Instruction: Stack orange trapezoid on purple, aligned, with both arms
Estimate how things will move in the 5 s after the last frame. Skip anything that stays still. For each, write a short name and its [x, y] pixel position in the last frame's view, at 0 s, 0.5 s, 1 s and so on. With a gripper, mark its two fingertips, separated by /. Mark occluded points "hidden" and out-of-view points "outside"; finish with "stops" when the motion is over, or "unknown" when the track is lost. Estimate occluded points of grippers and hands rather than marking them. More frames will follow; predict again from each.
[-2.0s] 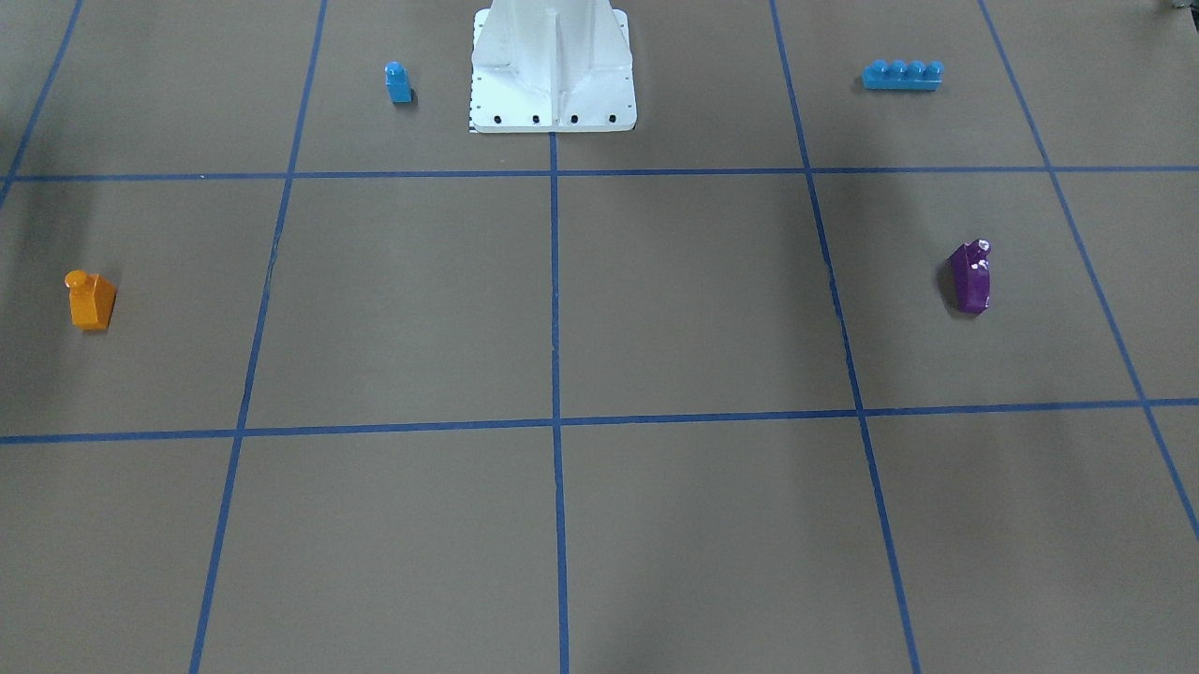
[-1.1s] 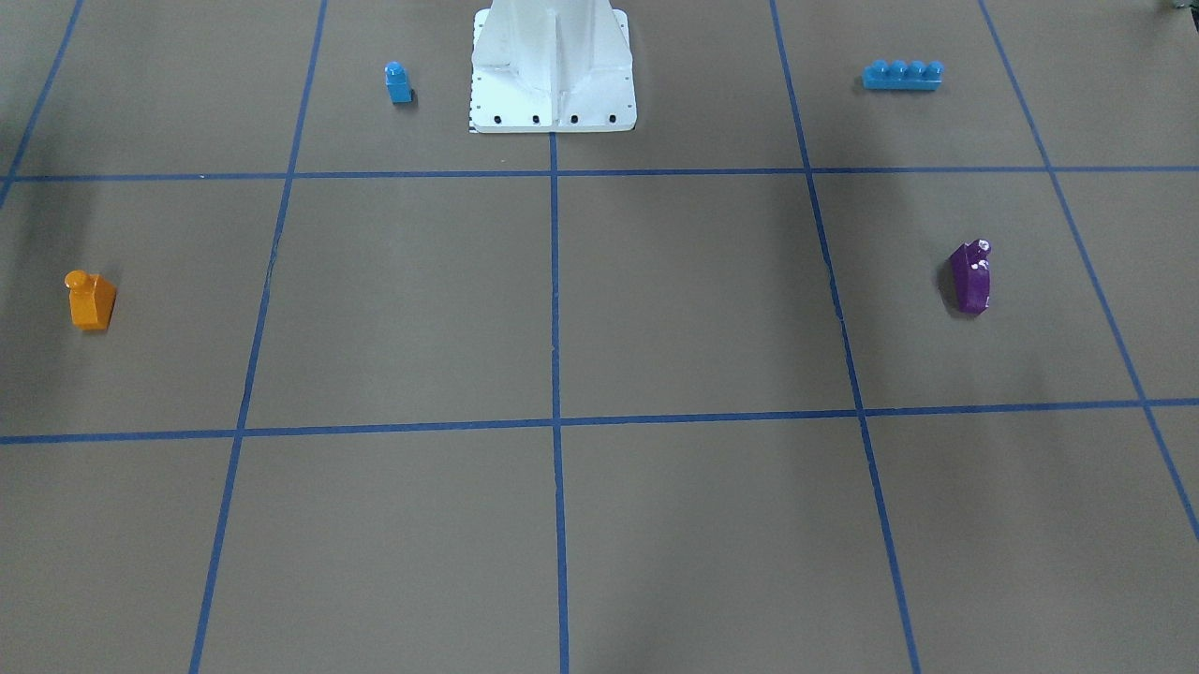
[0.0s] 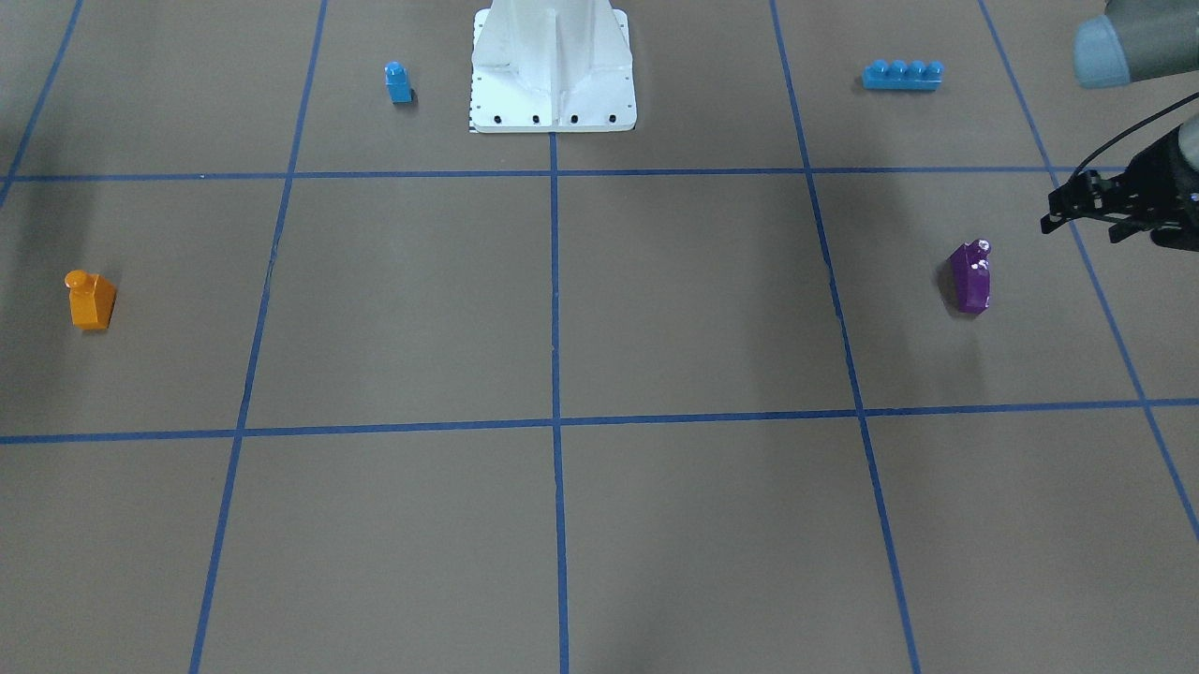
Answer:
purple trapezoid block: [970, 277] [970, 277] [970, 277] [970, 277] [970, 277] [970, 277] [970, 277] [872, 281] [719, 292] [622, 304] [595, 308]
robot's left gripper: [1095, 243]/[1031, 233] [1026, 266]/[964, 255] [1001, 269]/[941, 257] [996, 273]/[937, 262] [997, 273]/[937, 263] [1002, 272]/[944, 263] [974, 265]/[950, 263] [891, 273]/[867, 270] [727, 264]/[702, 260] [613, 296]/[588, 293] [573, 305]/[549, 303]

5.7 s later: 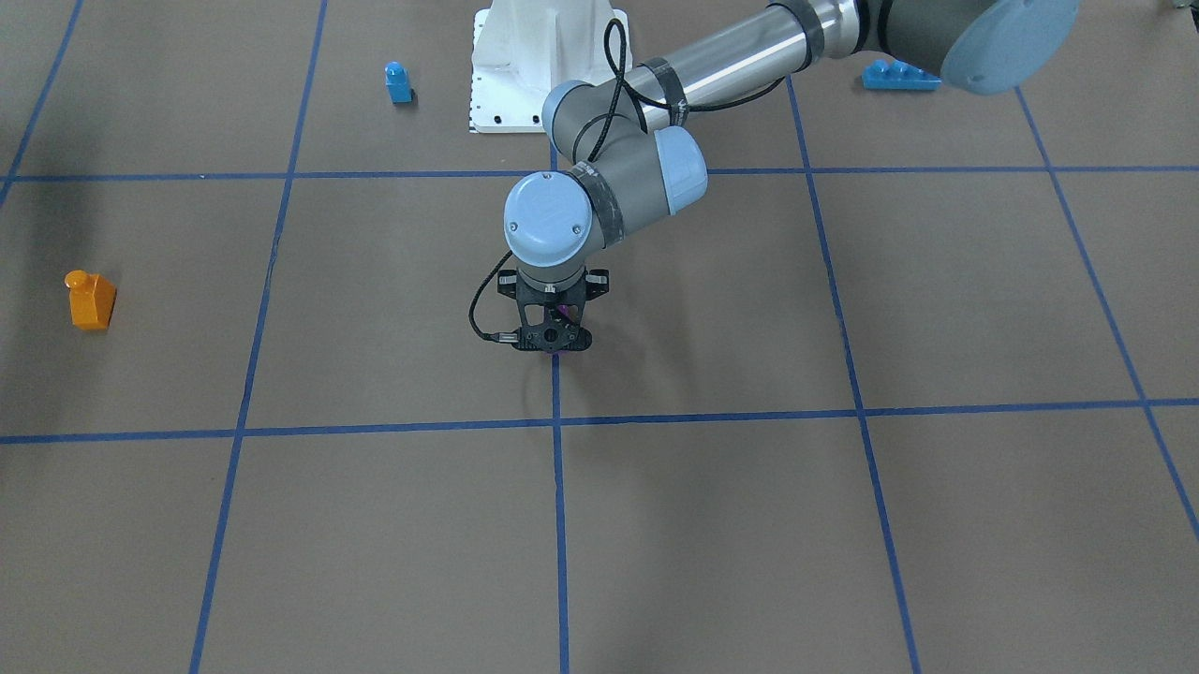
robot's left gripper: [565, 301]/[542, 301] [565, 300]/[542, 301] [563, 300]/[540, 300] [562, 299]/[538, 299] [561, 298]/[538, 298] [569, 299]/[529, 300] [575, 304]/[510, 303] [586, 306]/[514, 307] [600, 315]/[525, 317] stops
robot's right gripper: outside outside outside outside outside outside outside [2, 291]/outside [92, 295]/[22, 297] [104, 287]/[35, 295] [106, 293]/[39, 300]

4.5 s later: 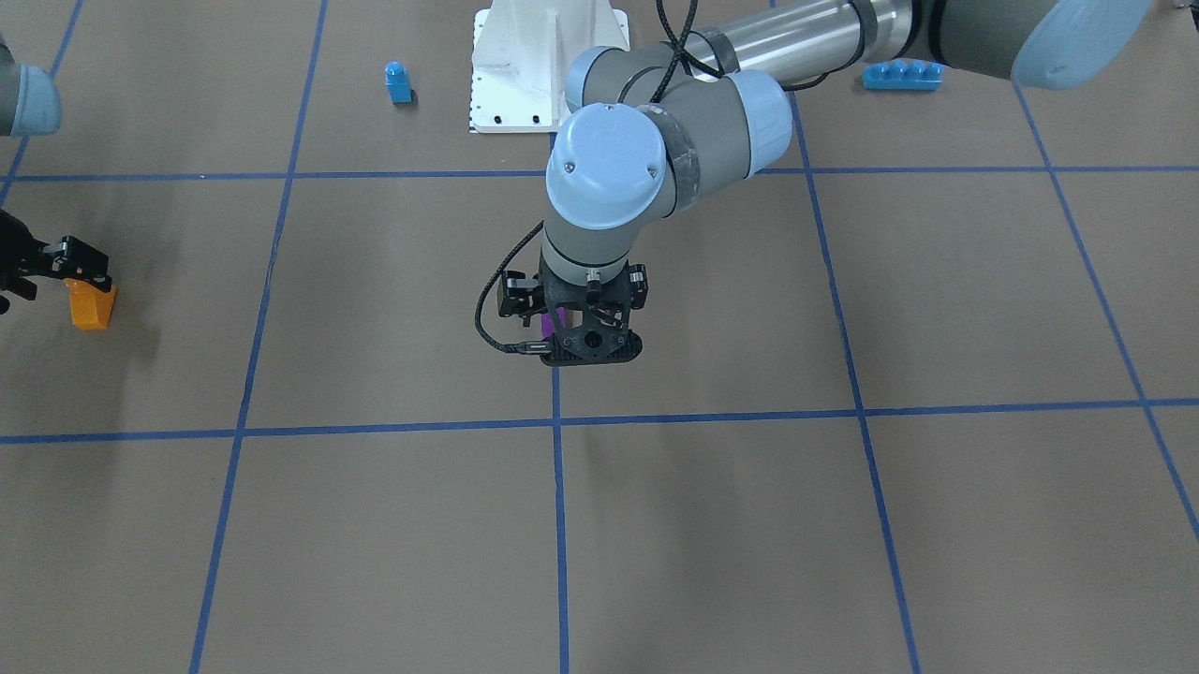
orange trapezoid block: [90, 301] [90, 301] [91, 301] [109, 303] [128, 305] [270, 294] [441, 279] [520, 275] [532, 278] [543, 283] [545, 284]
robot's left gripper: [602, 316]/[526, 319] [601, 314]/[525, 317] [600, 311]/[523, 314] [600, 312]/[524, 314] [609, 317]/[532, 319] [710, 324]/[636, 321] [828, 342]/[756, 335] [866, 346]/[793, 338] stops
robot's right gripper: [105, 287]/[35, 295] [106, 293]/[38, 300] [115, 295]/[55, 302] [119, 300]/[92, 303] [159, 304]/[134, 308] [305, 318]/[278, 323] [477, 283]/[452, 286] [545, 276]/[520, 278] [556, 284]/[532, 286] stops

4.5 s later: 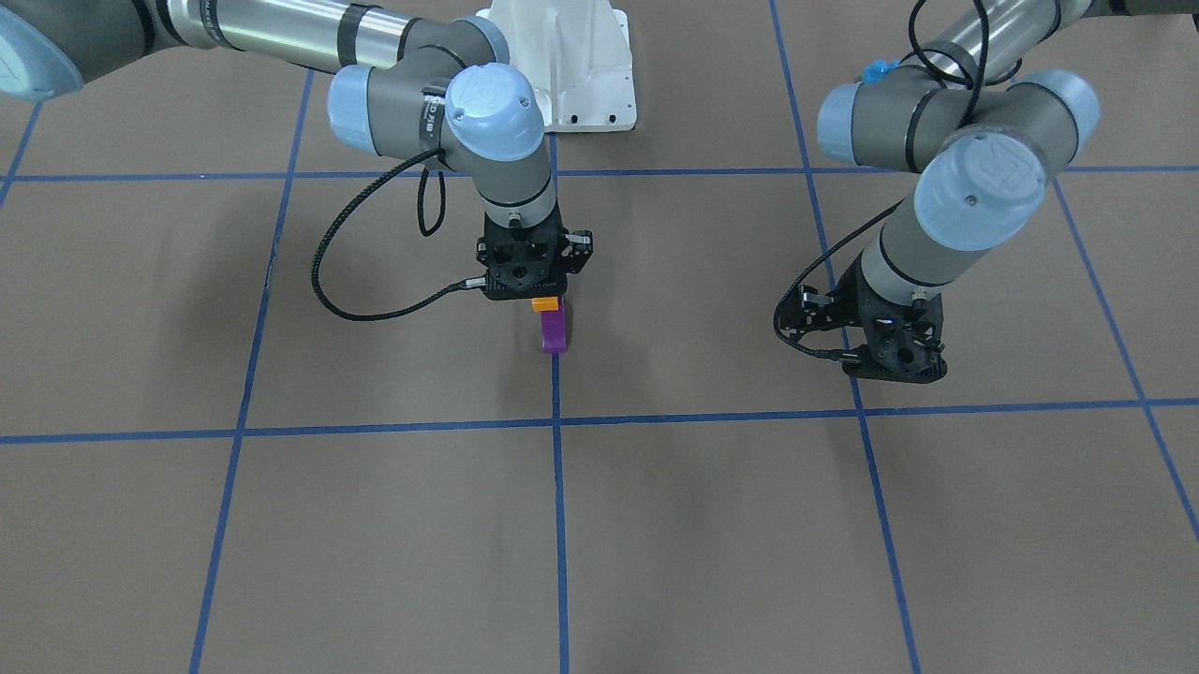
robot's left gripper: [866, 345]/[794, 338] [866, 345]/[793, 338] [865, 345]/[793, 337] [865, 345]/[793, 337] [864, 344]/[791, 337] [864, 344]/[791, 336] [863, 343]/[790, 335] [895, 333]/[822, 324] [1050, 325]/[974, 309] outside/[1144, 263] outside
robot's right gripper: [559, 288]/[535, 290] [560, 288]/[536, 291] [559, 290]/[535, 293] [559, 289]/[536, 293] [559, 290]/[535, 294] [560, 291]/[536, 295] [582, 282]/[522, 292] [503, 287]/[431, 297] [168, 310]/[87, 323] outside outside

